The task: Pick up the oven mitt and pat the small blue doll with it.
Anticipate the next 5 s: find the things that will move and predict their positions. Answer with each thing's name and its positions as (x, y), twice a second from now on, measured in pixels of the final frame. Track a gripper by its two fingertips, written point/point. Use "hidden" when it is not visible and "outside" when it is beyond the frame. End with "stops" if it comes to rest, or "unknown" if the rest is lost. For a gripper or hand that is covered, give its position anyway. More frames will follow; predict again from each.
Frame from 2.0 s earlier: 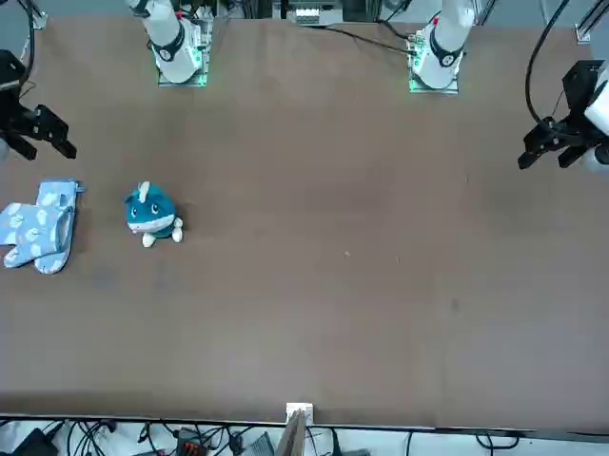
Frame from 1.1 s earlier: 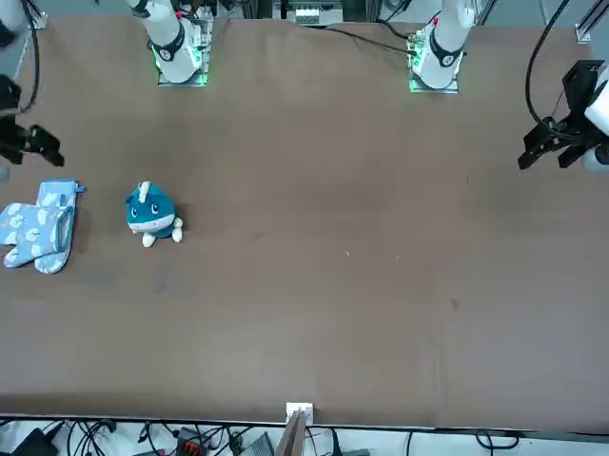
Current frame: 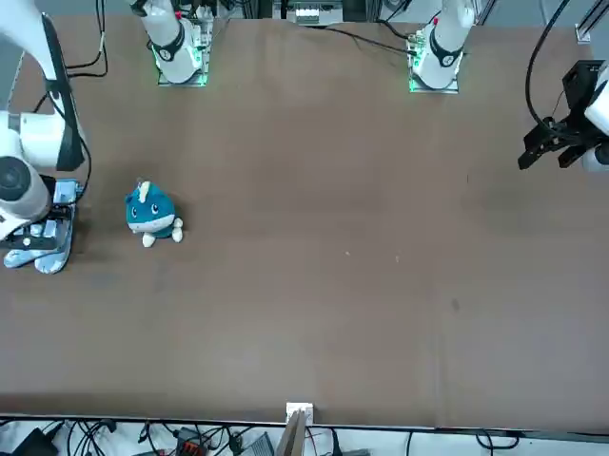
blue patterned oven mitt: (32, 232) (32, 232) (32, 232) (32, 232) (32, 232) (29, 234) (24, 227) (46, 211) (88, 194) (114, 199) (108, 209)
left gripper: (69, 214)/(30, 215) (74, 220)/(40, 222) (76, 226)/(46, 227) (70, 226)/(53, 227) (66, 226)/(57, 226) (59, 226)/(54, 226) (41, 211)/(37, 212) (52, 194)/(47, 196) (88, 180)/(84, 183) (114, 189)/(110, 192) (108, 201)/(104, 204)

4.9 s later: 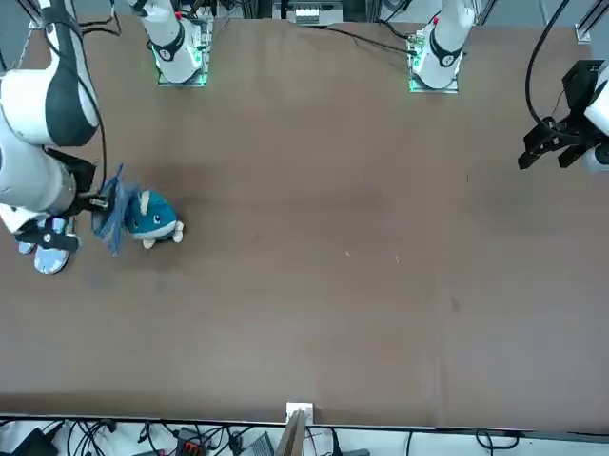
blue patterned oven mitt: (114, 210) (89, 208) (106, 202) (109, 209) (95, 212) (99, 198) (96, 208) (92, 218) hidden hidden hidden
left gripper: (113, 202)/(109, 205) (92, 199)/(88, 201) (107, 197)/(103, 200) (108, 204)/(104, 206) (95, 204)/(92, 207) (97, 196)/(93, 199) (89, 202)/(86, 204) (82, 207)/(78, 210) outside outside outside

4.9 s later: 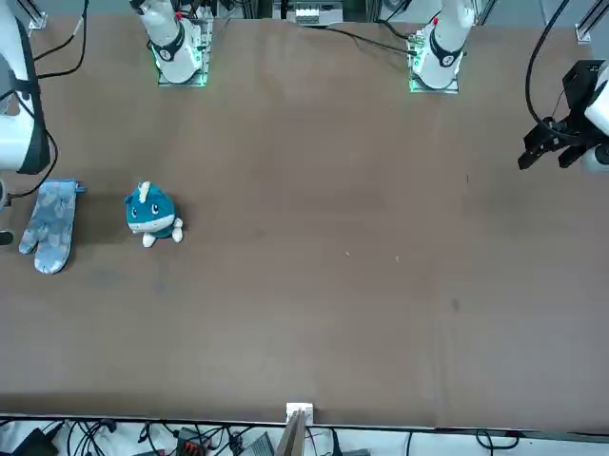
blue patterned oven mitt: hidden (33, 207) (45, 211) (53, 213) (57, 215) stops
left gripper: outside (40, 216)/(35, 218) (64, 215)/(59, 217) (80, 216)/(74, 218) (92, 215)/(73, 219) (99, 215)/(66, 219) (85, 213)/(48, 216) (71, 210)/(32, 212) (77, 199)/(38, 201) (92, 178)/(52, 181) (98, 163)/(59, 167)

